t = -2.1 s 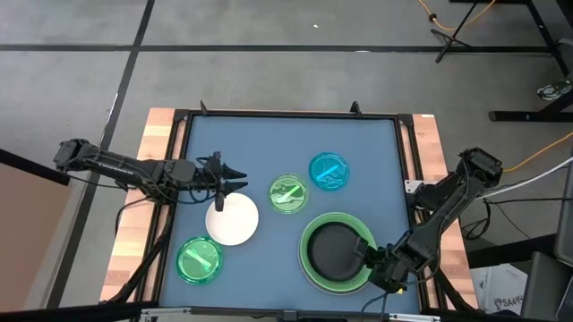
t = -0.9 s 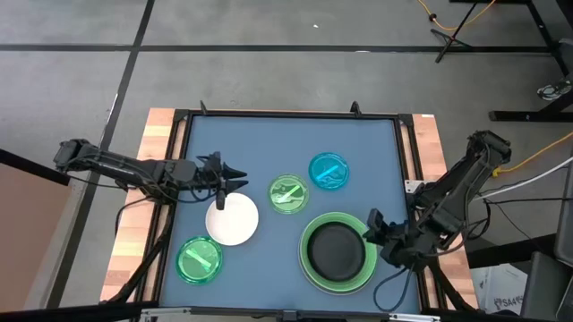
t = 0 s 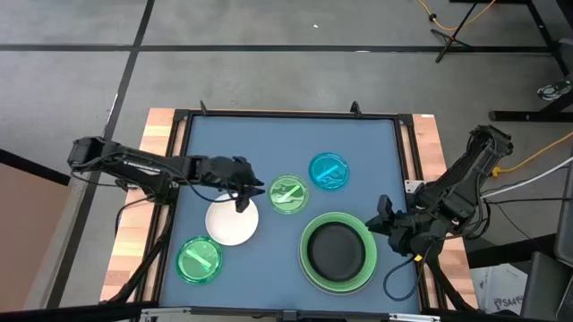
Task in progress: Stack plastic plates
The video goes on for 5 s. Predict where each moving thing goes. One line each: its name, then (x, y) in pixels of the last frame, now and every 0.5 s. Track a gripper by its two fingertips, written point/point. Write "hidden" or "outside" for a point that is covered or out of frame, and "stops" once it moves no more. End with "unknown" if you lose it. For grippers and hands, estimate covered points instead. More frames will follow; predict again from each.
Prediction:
white plate: (232, 219) (232, 219) (232, 219) (232, 219) (232, 219) (232, 219) (232, 219) (237, 220) (241, 222) (248, 226) (267, 227)
robot's left gripper: (264, 186)/(265, 192) (260, 190)/(260, 195) (247, 189)/(247, 194) (245, 187)/(246, 192) (235, 189)/(237, 196) (231, 191)/(232, 198) (231, 196)/(232, 199) (233, 197)/(233, 197) (236, 197)/(236, 197) (243, 203)/(243, 204) (264, 204)/(264, 204)

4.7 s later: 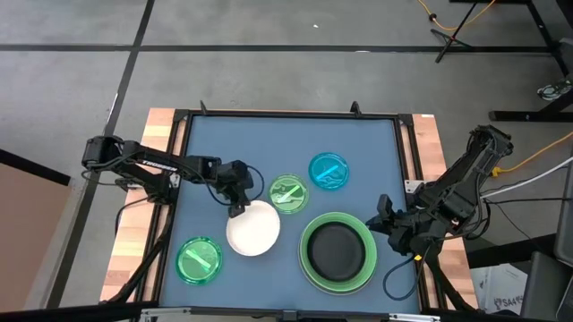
white plate: (252, 228) (275, 225) (288, 219) (297, 207) (298, 184) (295, 168) (291, 155) stops
robot's left gripper: (250, 204)/(250, 204) (269, 203)/(269, 203) (281, 197)/(281, 197) (284, 182)/(284, 182) (279, 163)/(280, 163) (272, 148)/(273, 148) (266, 141)/(267, 142) stops
robot's right gripper: (369, 228)/(367, 224) (369, 228)/(367, 224) (369, 228)/(367, 224) (363, 218)/(362, 214) (362, 197)/(363, 193) (352, 173)/(357, 166) (330, 164)/(335, 157) (319, 156)/(325, 149) (318, 150)/(324, 143) (316, 144)/(321, 138) (314, 145)/(319, 139)

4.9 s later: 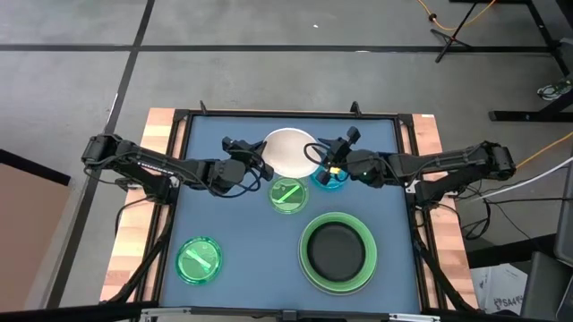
white plate: (291, 153) (294, 157) (298, 161) (301, 165) (311, 170) (329, 192) (342, 222) (343, 238) (342, 246) (343, 255) (341, 255)
robot's left gripper: (266, 142)/(266, 142) (268, 144)/(269, 145) (272, 149)/(272, 149) (278, 159)/(282, 164) (280, 164)/(283, 169) stops
robot's right gripper: (314, 145)/(319, 138) (316, 143)/(317, 141) (319, 140)/(319, 140) (319, 142)/(319, 142) (328, 144)/(328, 144) (338, 171)/(338, 171) (340, 198)/(340, 198) (336, 211)/(336, 211) (335, 222)/(335, 222) (332, 227)/(332, 227) (330, 228)/(330, 228)

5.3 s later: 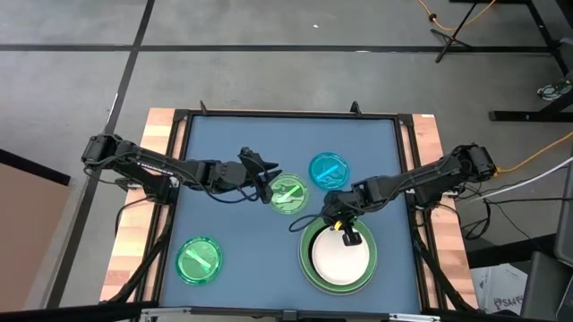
robot's left gripper: (279, 166)/(282, 171) (278, 166)/(281, 171) (278, 166)/(281, 171) (278, 166)/(281, 172) (271, 182)/(273, 188) (231, 219)/(232, 224) (217, 229)/(217, 235) (215, 232)/(215, 238) (214, 234)/(214, 240) (212, 235)/(212, 241) (211, 241)/(211, 245)
robot's right gripper: (331, 228)/(331, 228) (331, 229)/(330, 228) (331, 231)/(330, 225) (335, 230)/(333, 225) (335, 226)/(333, 220) stops

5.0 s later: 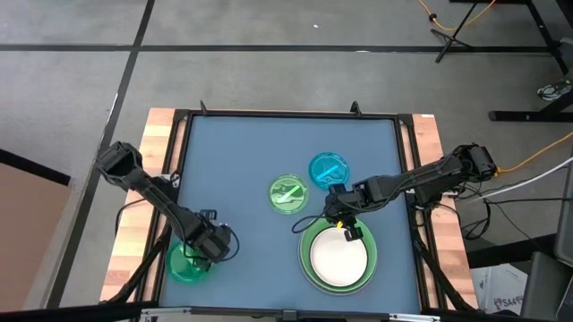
translucent green plate: (189, 261) (192, 253) (191, 258) (189, 262) (188, 263) (191, 262) (197, 259) (203, 255) (208, 251) (214, 246) (220, 243)
translucent blue plate: (189, 261) (192, 253) (191, 258) (189, 262) (188, 263) (191, 262) (197, 259) (203, 255) (208, 251) (214, 246) (218, 248)
robot's left gripper: (211, 241)/(211, 245) (211, 243)/(211, 246) (218, 239)/(218, 243) (221, 238)/(221, 241) (208, 249)/(208, 253) (203, 257)/(203, 261) (216, 249)/(217, 252) (222, 247)/(222, 249) (228, 240)/(228, 240) (233, 237)/(233, 237) (241, 230)/(241, 230)

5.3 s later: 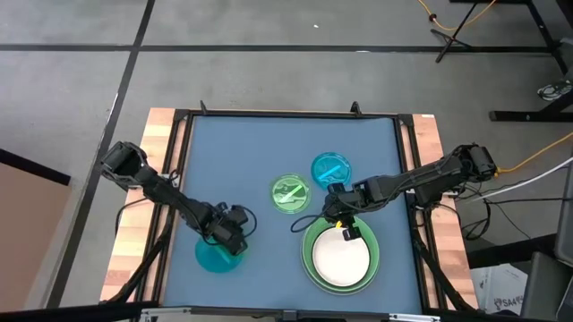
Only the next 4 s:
robot's left gripper: (242, 229)/(242, 229) (247, 228)/(247, 228) (258, 223)/(258, 223) (268, 215)/(269, 219) (252, 204)/(252, 212) (233, 209)/(232, 218) (229, 214)/(227, 222) (228, 216)/(226, 224) (228, 219)/(227, 223)

